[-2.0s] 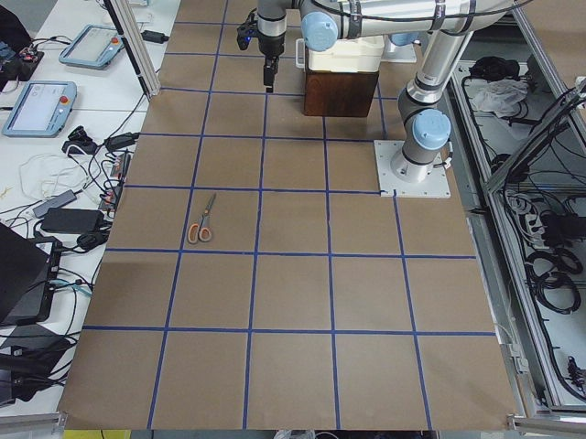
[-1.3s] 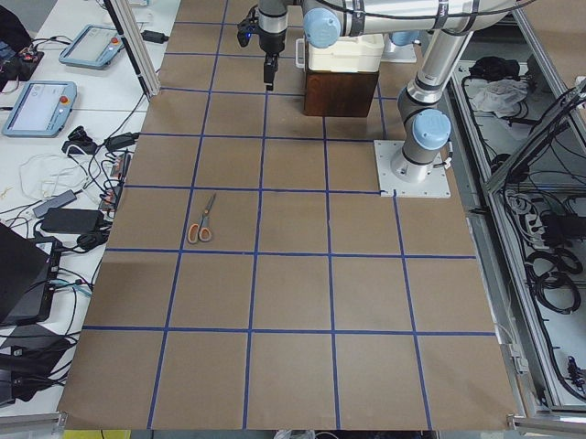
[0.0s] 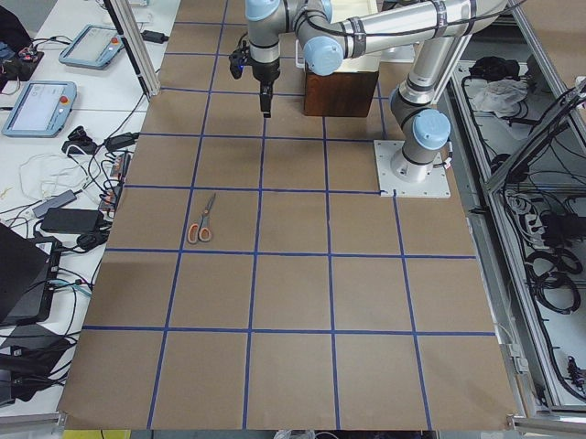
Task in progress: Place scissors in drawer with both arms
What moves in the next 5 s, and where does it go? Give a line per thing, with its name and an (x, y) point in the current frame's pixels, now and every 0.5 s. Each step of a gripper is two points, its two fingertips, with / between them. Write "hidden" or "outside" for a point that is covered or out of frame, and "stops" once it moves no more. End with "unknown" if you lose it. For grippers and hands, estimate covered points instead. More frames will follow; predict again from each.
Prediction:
wooden drawer with white handle: (328, 61) (328, 61) (328, 61) (328, 61) (328, 61) (328, 61) (328, 61) (326, 61) (324, 61) (320, 61) (314, 61)
robot's left gripper: (264, 123)/(268, 103) (247, 147)/(260, 128) (231, 173)/(251, 158) (215, 195)/(241, 187) (201, 203)/(228, 203) (195, 210)/(222, 213) (194, 212)/(219, 216) (196, 216)/(217, 219) (199, 219)/(216, 221) (201, 221)/(211, 222) (200, 212)/(210, 214)
robot's right gripper: (281, 28)/(263, 24) (282, 33)/(261, 33) (290, 44)/(269, 47) (295, 50)/(275, 55) (299, 51)/(279, 57) (299, 54)/(279, 60) (299, 55)/(279, 61) (297, 56)/(277, 62) (294, 56)/(274, 62) (290, 60)/(269, 64) (283, 62)/(263, 66)

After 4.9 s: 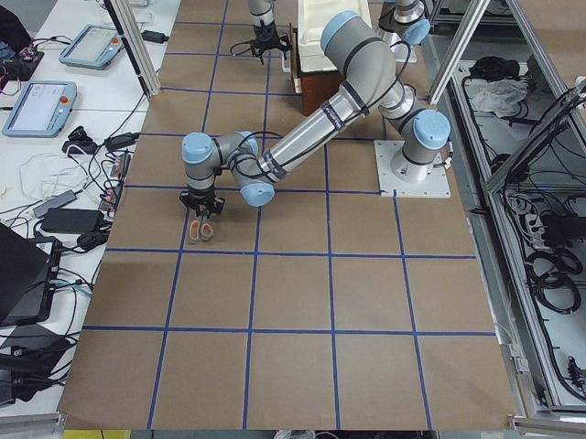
orange-handled scissors: (201, 221) (208, 204) (215, 186) (222, 169) (223, 167) (223, 167) (223, 167) (226, 139) (234, 106) (245, 79) (257, 64)
wooden drawer with white handle: (315, 61) (309, 61) (303, 61) (297, 61) (292, 61) (287, 61) (283, 61) stops
robot's left gripper: (200, 216)/(209, 218) (207, 194)/(217, 195) (218, 169)/(228, 170) (220, 164)/(230, 164) (220, 164)/(230, 164) (220, 164)/(231, 165) (221, 162)/(231, 162) (224, 137)/(233, 137) (230, 104)/(239, 104) (240, 77)/(249, 78) (254, 63)/(263, 64)
robot's right gripper: (284, 62)/(264, 66) (281, 62)/(260, 66) (270, 64)/(249, 67) (265, 64)/(244, 67) (257, 63)/(236, 65) (249, 63)/(228, 63) (249, 60)/(227, 60) (249, 34)/(227, 32) outside outside outside

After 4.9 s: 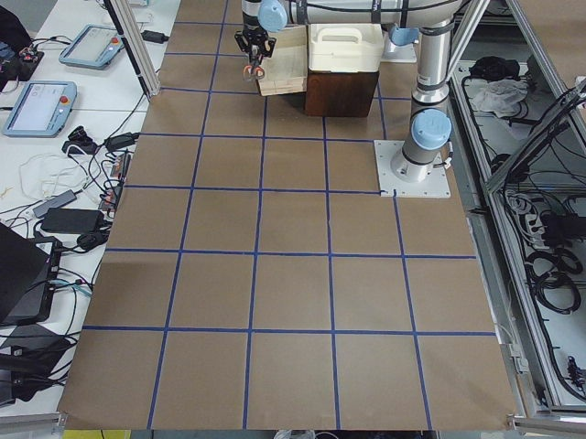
orange-handled scissors: (255, 65) (264, 61) (271, 60) (273, 65) (275, 70) stops
robot's left gripper: (251, 65)/(260, 67) (263, 59)/(271, 60) (270, 57)/(278, 58) (276, 58)/(283, 59) (267, 52)/(284, 56) (260, 44)/(279, 45) (249, 43)/(270, 39) (239, 56)/(256, 45) (242, 79)/(249, 61) (250, 88)/(255, 69) (262, 85)/(264, 66)

